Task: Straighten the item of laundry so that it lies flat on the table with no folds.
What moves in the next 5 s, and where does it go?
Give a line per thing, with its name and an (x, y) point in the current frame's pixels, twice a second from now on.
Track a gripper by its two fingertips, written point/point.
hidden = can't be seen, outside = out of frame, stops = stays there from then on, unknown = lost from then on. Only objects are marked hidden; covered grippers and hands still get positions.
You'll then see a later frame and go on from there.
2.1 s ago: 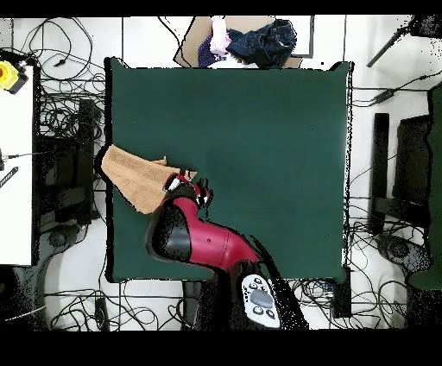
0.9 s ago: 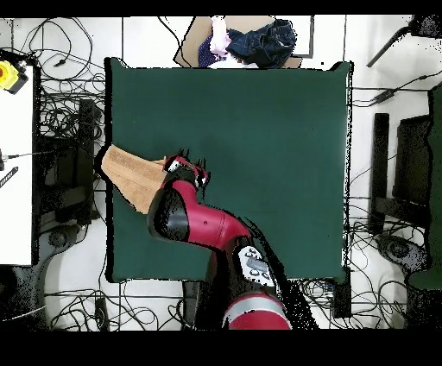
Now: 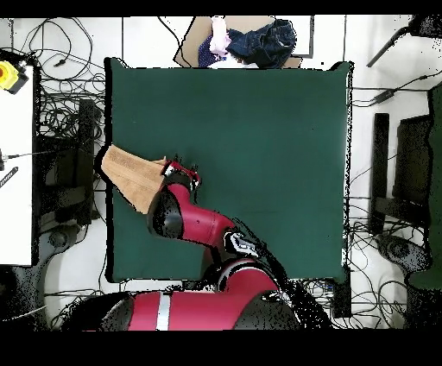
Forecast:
gripper: (181, 158)/(192, 164) (176, 168)/(187, 174) (173, 172)/(184, 178) (177, 172)/(187, 179) (177, 175)/(188, 182) (181, 181)/(191, 188) (181, 192)/(190, 198) (179, 195)/(188, 202) (179, 200)/(188, 207) (184, 203)/(185, 203) (184, 204)/(184, 204)

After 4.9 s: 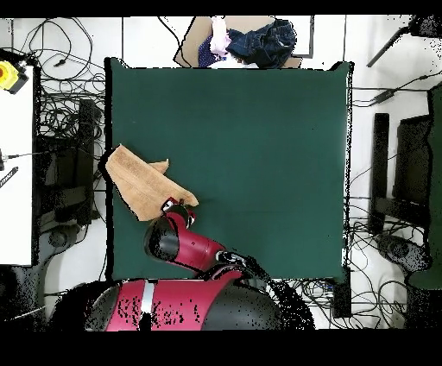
tan towel: (147, 184) (147, 185) (153, 184) (174, 188) (204, 192) (233, 197) (247, 202) (247, 203) (244, 202) (236, 200) (224, 202)
gripper: (184, 203)/(184, 203) (184, 205)/(184, 205) (191, 196)/(191, 196) (210, 195)/(210, 195) (230, 202)/(230, 202) (246, 210)/(246, 210) (254, 211)/(254, 211) (255, 211)/(255, 211) (245, 205)/(245, 205) (229, 202)/(229, 202) (224, 207)/(224, 207)

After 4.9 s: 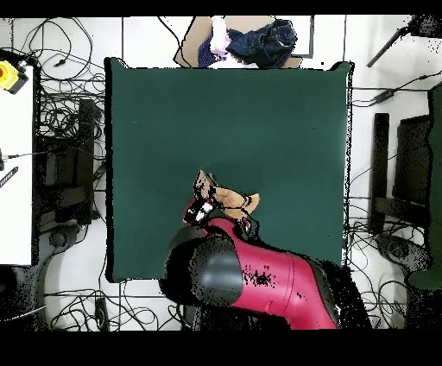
tan towel: (224, 201) (226, 204) (229, 200) (224, 197) (227, 192) (228, 187) (233, 185) (235, 188) (235, 187) (236, 186) (238, 184)
gripper: (224, 206)/(224, 206) (230, 208)/(230, 208) (231, 205)/(231, 205) (226, 203)/(226, 203) (231, 196)/(231, 196) (233, 191)/(233, 191) (239, 189)/(239, 189) (242, 193)/(242, 193) (243, 188)/(243, 188) (243, 185)/(243, 185) (245, 177)/(245, 177)

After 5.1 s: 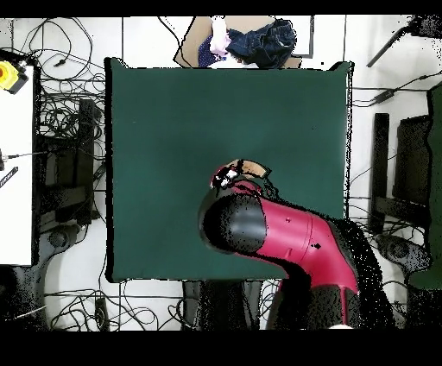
tan towel: (239, 184) (239, 181) (238, 179) (234, 178) (213, 184) (206, 193) (204, 195) (205, 195) (201, 199) (192, 205) (183, 210)
gripper: (246, 176)/(246, 176) (245, 171)/(245, 171) (246, 167)/(246, 167) (241, 165)/(241, 165) (208, 168)/(208, 168) (188, 175)/(188, 175) (185, 174)/(185, 174) (181, 166)/(181, 166) (166, 180)/(166, 180) (150, 203)/(150, 203) (137, 218)/(148, 222)

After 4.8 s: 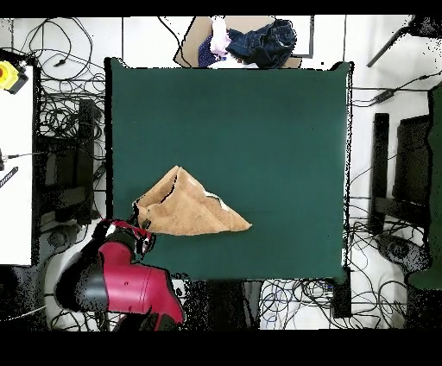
gripper: (138, 218)/(146, 220) (138, 211)/(152, 216) (141, 204)/(154, 210) (148, 197)/(161, 203) (168, 186)/(181, 193) (183, 178)/(195, 185) (181, 174)/(193, 182) (179, 170)/(190, 177) (179, 160)/(190, 167) (179, 162)/(190, 169) (174, 168)/(184, 174)

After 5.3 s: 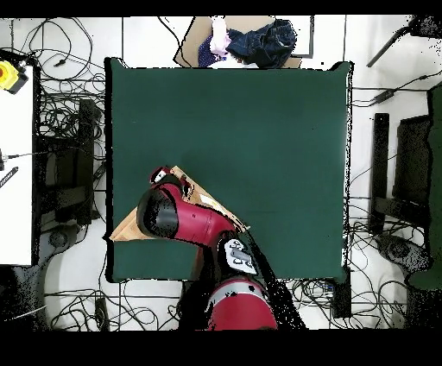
gripper: (170, 169)/(181, 176) (166, 174)/(177, 180) (162, 185)/(173, 190) (163, 190)/(174, 195) (163, 190)/(174, 195) (163, 190)/(173, 195) (170, 192)/(171, 193) stops

